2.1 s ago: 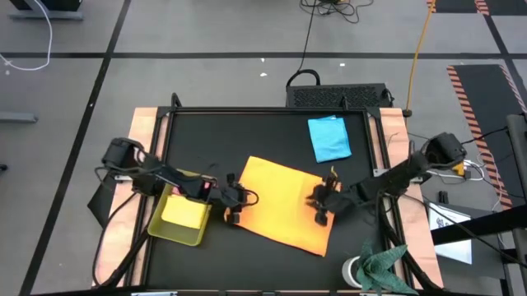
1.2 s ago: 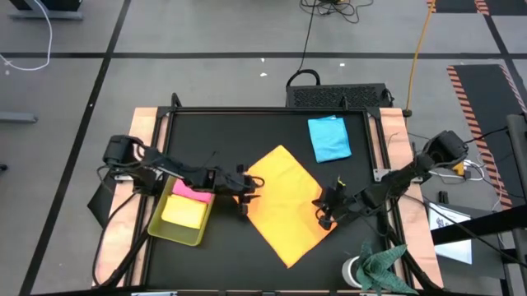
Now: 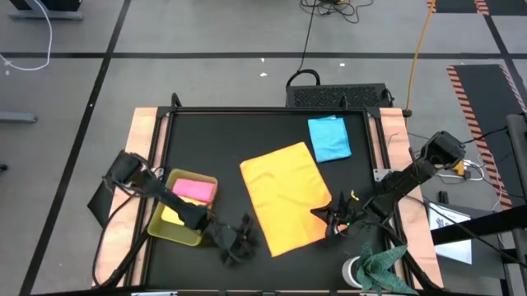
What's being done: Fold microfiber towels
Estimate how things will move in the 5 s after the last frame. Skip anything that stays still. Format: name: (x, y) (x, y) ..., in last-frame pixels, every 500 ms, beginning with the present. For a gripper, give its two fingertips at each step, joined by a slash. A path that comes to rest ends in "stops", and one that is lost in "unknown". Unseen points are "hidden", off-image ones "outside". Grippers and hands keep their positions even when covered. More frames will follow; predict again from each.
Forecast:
orange microfiber towel: (287, 198) (287, 198) (287, 198) (285, 197) (281, 195) (279, 195) (280, 197) (281, 194) (281, 188) stops
left gripper: (256, 229)/(259, 244) (264, 237)/(267, 247) (271, 244)/(274, 250) (267, 241)/(270, 245) (256, 231)/(257, 235) (246, 222)/(246, 225) (244, 216)/(243, 220) (246, 197)/(246, 200) (251, 167)/(251, 170) (254, 155)/(253, 159) (257, 154)/(256, 156)
right gripper: (310, 210)/(314, 214) (310, 211)/(314, 214) (310, 212)/(314, 215) (311, 218)/(315, 221) (313, 227)/(316, 231) (315, 234)/(317, 237) (315, 227)/(316, 230) (315, 209)/(316, 212) (316, 183)/(318, 186) (318, 176)/(319, 179) (321, 174)/(322, 178)

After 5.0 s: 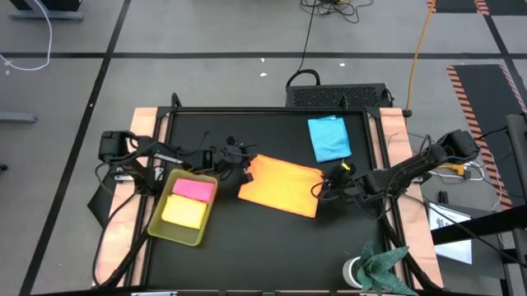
orange microfiber towel: (282, 186) (282, 184) (283, 183) (283, 183) (283, 190) (282, 194) (282, 196) stops
left gripper: (257, 154)/(256, 156) (256, 153)/(255, 156) (257, 153)/(253, 160) (268, 174)/(269, 182) (259, 175)/(259, 181) (256, 175)/(256, 183) (256, 176)/(257, 185) (260, 193)/(261, 201) (262, 203)/(262, 211) (264, 214)/(262, 222) (261, 223)/(259, 230)
right gripper: (321, 174)/(322, 178) (322, 171)/(323, 174) (320, 169)/(320, 175) (313, 179)/(313, 183) (309, 203)/(312, 207) (310, 210)/(313, 214) (314, 210)/(316, 215) (311, 213)/(314, 217) (308, 220)/(310, 223) (302, 223)/(307, 227) (300, 226)/(305, 230)

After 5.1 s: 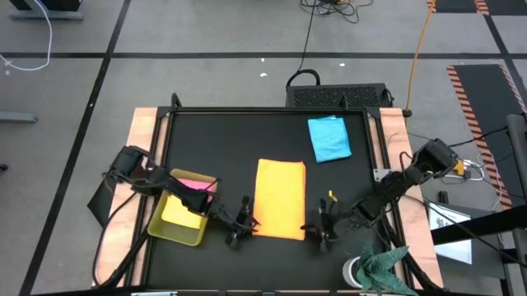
left gripper: (260, 224)/(258, 231) (258, 228)/(257, 232) (258, 227)/(258, 230) (261, 218)/(260, 222) (259, 225)/(258, 228) (253, 230)/(252, 234) (254, 198)/(253, 201) (259, 182)/(258, 185) (263, 186)/(265, 192) (262, 183)/(262, 190) (260, 181)/(260, 190)
right gripper: (300, 227)/(305, 231) (294, 231)/(297, 238) (291, 233)/(294, 243) (294, 229)/(296, 241) (296, 231)/(298, 236) (299, 233)/(299, 236) (298, 202)/(298, 205) (300, 187)/(301, 191) (299, 179)/(296, 186) (295, 182)/(293, 188) (292, 184)/(291, 190)

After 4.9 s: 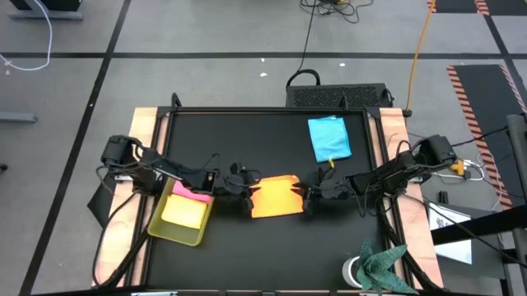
orange microfiber towel: (276, 197) (275, 200) (274, 203) (274, 206) (274, 209) (277, 206) (283, 198) (286, 197) (287, 198) (288, 201) (285, 214)
left gripper: (261, 180)/(260, 188) (258, 187)/(257, 194) (255, 194)/(254, 201) (253, 201)/(252, 207) (254, 210)/(253, 215) (251, 217)/(251, 222) (256, 213)/(257, 224) (262, 210)/(263, 220) (267, 206)/(268, 215) stops
right gripper: (292, 184)/(291, 190) (293, 184)/(292, 190) (293, 185)/(293, 190) (291, 190)/(293, 195) (283, 216)/(285, 221) (286, 214)/(286, 223) (290, 210)/(290, 216) (288, 213)/(289, 219) (285, 216)/(286, 225) (282, 220)/(284, 231) (280, 233)/(282, 241)

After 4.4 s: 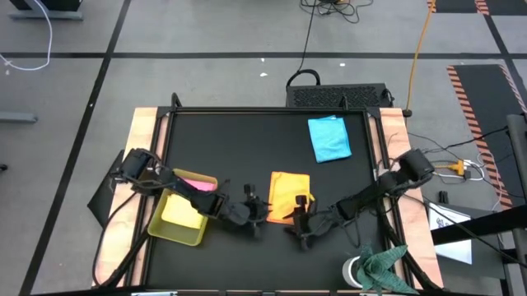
orange microfiber towel: (289, 198) (285, 211) (282, 224) (279, 233) (279, 227) (278, 220) (278, 219) (278, 220) (277, 218) stops
left gripper: (272, 204)/(273, 210) (270, 206)/(269, 212) (268, 207)/(265, 213) (266, 209)/(263, 214) (265, 208)/(262, 213) (264, 207)/(261, 211) (265, 207)/(261, 211) (266, 206)/(263, 211) (264, 208)/(263, 215) (267, 212)/(267, 219) (266, 213)/(267, 220)
right gripper: (282, 218)/(284, 229) (281, 230)/(282, 239) (279, 243)/(280, 249) (277, 249)/(278, 253) (277, 231)/(278, 234) (277, 213)/(278, 215) (273, 213)/(276, 216) (271, 213)/(274, 215) (271, 208)/(273, 211) (272, 196)/(273, 202) (279, 201)/(279, 206)

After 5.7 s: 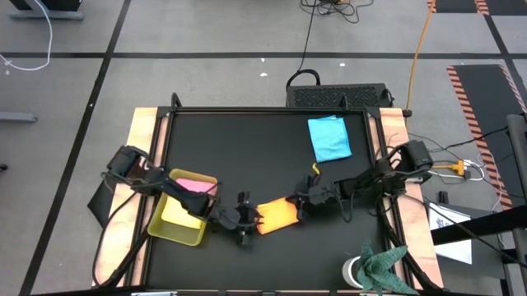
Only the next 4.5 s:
orange microfiber towel: (277, 215) (276, 215) (275, 214) (273, 213) (273, 213) (273, 213) (274, 213) (262, 215) (226, 209) (205, 205)
left gripper: (263, 216)/(263, 223) (262, 207)/(263, 214) (259, 205)/(260, 211) (266, 204)/(265, 211) (270, 194)/(269, 206) (271, 192)/(269, 203) (269, 197)/(271, 202) (252, 206)/(254, 210) (217, 203)/(219, 206) (196, 201)/(198, 204)
right gripper: (286, 197)/(287, 201) (284, 203)/(287, 206) (286, 208)/(289, 211) (288, 219)/(291, 222) (291, 226)/(295, 227) (292, 227)/(296, 228) (292, 227)/(296, 228) (294, 232)/(298, 233) stops

